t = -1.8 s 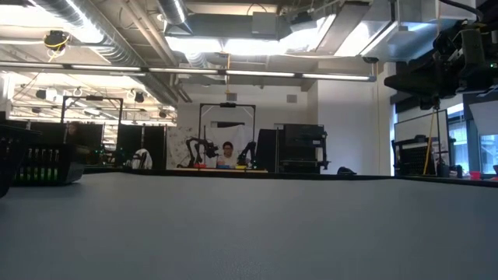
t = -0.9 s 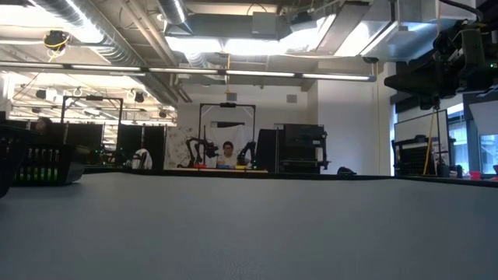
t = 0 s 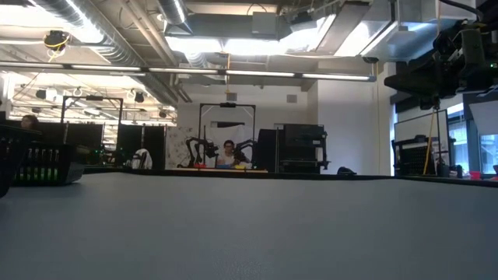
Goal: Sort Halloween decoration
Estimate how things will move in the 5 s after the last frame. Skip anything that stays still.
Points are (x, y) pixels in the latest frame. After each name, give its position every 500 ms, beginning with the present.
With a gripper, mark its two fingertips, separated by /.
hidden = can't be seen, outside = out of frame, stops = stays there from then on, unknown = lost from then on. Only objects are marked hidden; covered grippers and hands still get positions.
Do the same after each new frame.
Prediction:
robot's left gripper: outside outside (106, 10)/(106, 10) (127, 46)/(127, 46) (130, 53)/(130, 53) stops

